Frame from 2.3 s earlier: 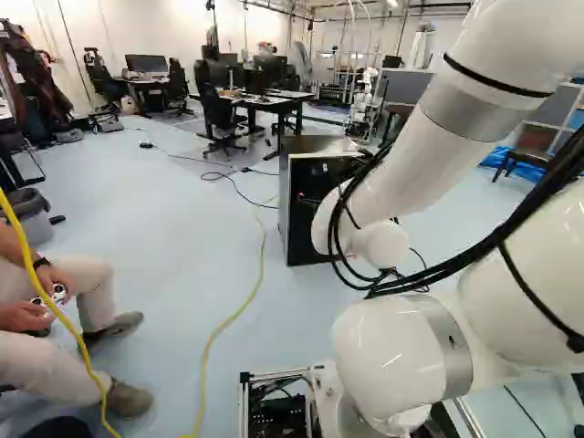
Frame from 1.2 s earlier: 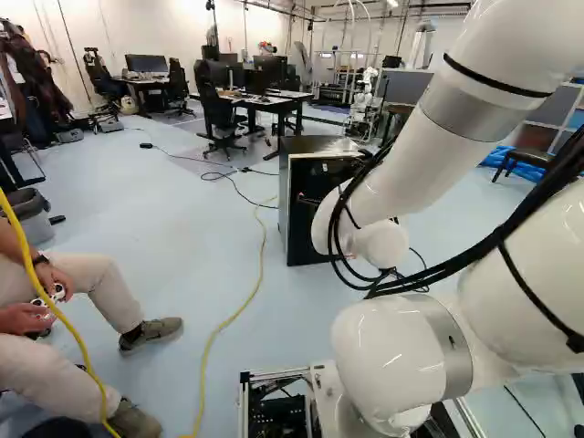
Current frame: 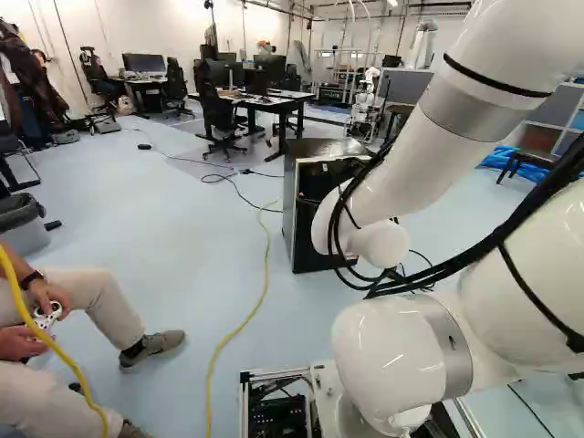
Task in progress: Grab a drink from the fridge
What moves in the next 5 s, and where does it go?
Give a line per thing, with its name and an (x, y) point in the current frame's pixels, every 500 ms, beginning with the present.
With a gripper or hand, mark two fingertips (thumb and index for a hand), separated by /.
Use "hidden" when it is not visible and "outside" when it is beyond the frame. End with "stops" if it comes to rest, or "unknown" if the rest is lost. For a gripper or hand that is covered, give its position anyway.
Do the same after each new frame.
black mini fridge door: (334, 214) (337, 217) (340, 219) (343, 222) (346, 225) (349, 227) (352, 229) (353, 232) stops
human hand on the left: (37, 333)/(49, 343) (30, 344)/(45, 354) (31, 357)/(47, 363) (31, 369)/(46, 374) (30, 382)/(43, 386) (28, 396)/(40, 400) (24, 409)/(36, 410) (20, 419)/(33, 419) (17, 427)/(31, 425) (13, 428)/(30, 426) (11, 427)/(29, 427)
human hand on the right: (48, 311)/(62, 318) (45, 322)/(58, 329) (41, 332)/(55, 339) (38, 344)/(52, 350) (36, 356)/(49, 361) (31, 368)/(46, 373) (27, 378)/(43, 383) (24, 388)/(40, 391) (21, 395)/(38, 398) stops

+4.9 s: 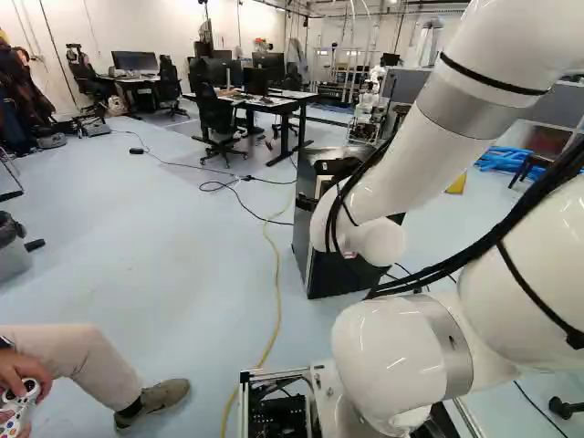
human hand on the left: (11, 429)/(29, 427) (11, 421)/(29, 426) (12, 415)/(29, 425) stops
robot's right gripper: (302, 193)/(342, 192) (303, 187)/(342, 190) (305, 186)/(343, 192) (309, 188)/(346, 196) (315, 190)/(351, 200) (315, 193)/(350, 202) (316, 192)/(350, 200) stops

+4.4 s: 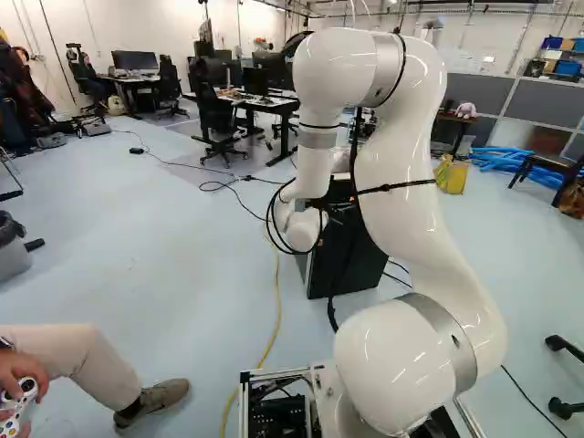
black mini fridge door: (356, 235) (356, 235) (356, 235) (356, 235) (356, 235) (356, 235) (357, 237) (358, 241) (362, 249) stops
human hand on the right: (18, 396)/(38, 401) (15, 398)/(38, 400) (13, 400)/(37, 400) (11, 400)/(37, 400) (9, 401)/(37, 400) (7, 402)/(36, 399) (6, 402)/(36, 399) (5, 402)/(36, 400) (5, 402)/(36, 400) (5, 402)/(36, 400) (11, 397)/(36, 399)
robot's right gripper: (318, 189)/(350, 198) (318, 188)/(349, 196) (318, 187)/(350, 195) (318, 186)/(350, 194) (320, 185)/(352, 193) (322, 184)/(354, 193) (327, 185)/(359, 194) (329, 189)/(362, 198) (331, 193)/(366, 202) (334, 198)/(370, 206) (335, 201)/(373, 210)

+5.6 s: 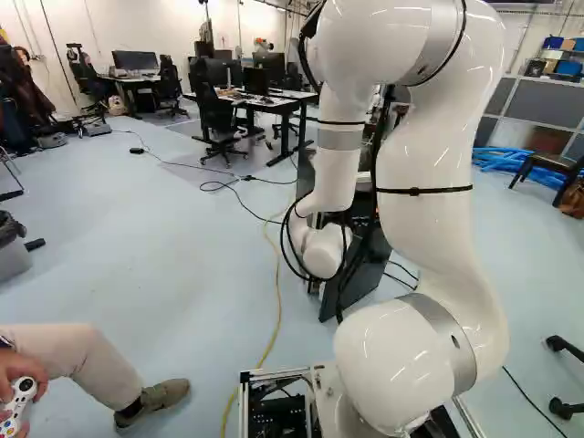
black mini fridge door: (362, 250) (362, 250) (366, 255) (372, 260) (382, 266) (393, 270) (405, 274) (415, 276) (420, 276) stops
human hand on the right: (7, 400)/(36, 400) (5, 402)/(35, 400) (5, 402)/(35, 400) (5, 402)/(35, 400) (4, 402)/(35, 400) (4, 402)/(35, 400) (4, 402)/(35, 400) (5, 402)/(35, 400) (18, 394)/(35, 399) stops
robot's right gripper: (337, 200)/(374, 209) (342, 201)/(380, 210) (350, 203)/(389, 214) (361, 208)/(402, 220) (378, 214)/(421, 229) (398, 222)/(445, 242) (421, 231)/(471, 256) (440, 238)/(492, 267) (444, 238)/(496, 268) (436, 232)/(485, 260) (442, 230)/(489, 259)

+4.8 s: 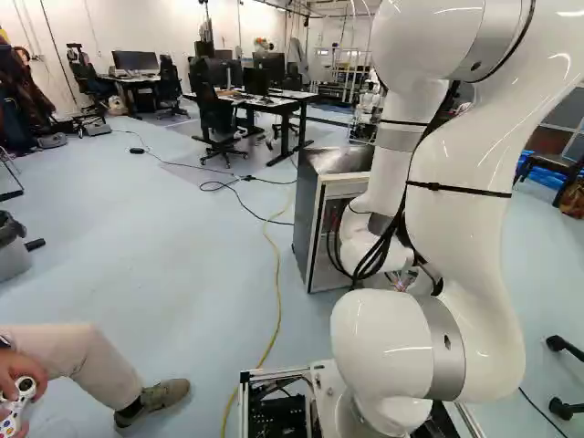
black mini fridge door: (421, 276) (422, 276) (425, 274) (429, 273) (433, 271) (438, 269) (441, 267) (444, 265) (449, 261) stops
robot's right gripper: (439, 230)/(487, 259) (448, 229)/(492, 259) (456, 227)/(496, 259) (462, 225)/(498, 258) (462, 226)/(493, 260) (463, 223)/(490, 256) (465, 217)/(489, 250) (467, 213)/(489, 245) (476, 208)/(494, 241) (482, 207)/(498, 240) (471, 202)/(497, 232)

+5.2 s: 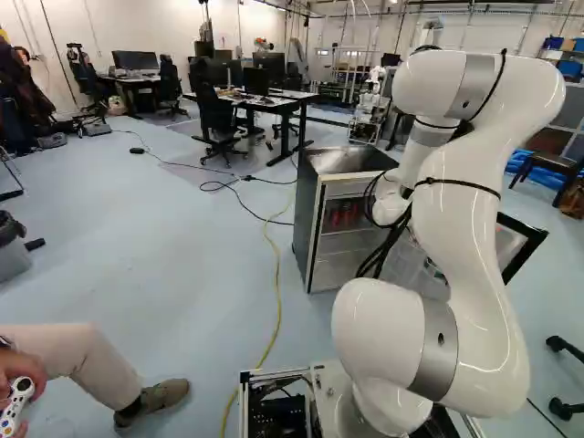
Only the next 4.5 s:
human hand on the left: (6, 405)/(26, 424) (6, 403)/(26, 423) (7, 403)/(26, 423) (8, 405)/(29, 424) (14, 408)/(35, 426) (20, 410)/(40, 428) (30, 407)/(49, 425) (44, 400)/(61, 418) (57, 393)/(74, 411) (65, 388)/(81, 407)
human hand on the right: (4, 397)/(32, 399) (4, 397)/(33, 398) (5, 398)/(33, 398) (11, 397)/(36, 399) (17, 400)/(43, 400) (24, 403)/(50, 401) (35, 399)/(60, 398) (48, 392)/(72, 392) (62, 384)/(85, 386) (71, 380)/(91, 382)
robot's right gripper: (464, 200)/(494, 228) (444, 195)/(481, 218) (422, 192)/(462, 211) (401, 192)/(442, 206) (378, 188)/(417, 197) (355, 194)/(390, 198) (334, 204)/(367, 205) (333, 212)/(364, 213) stops

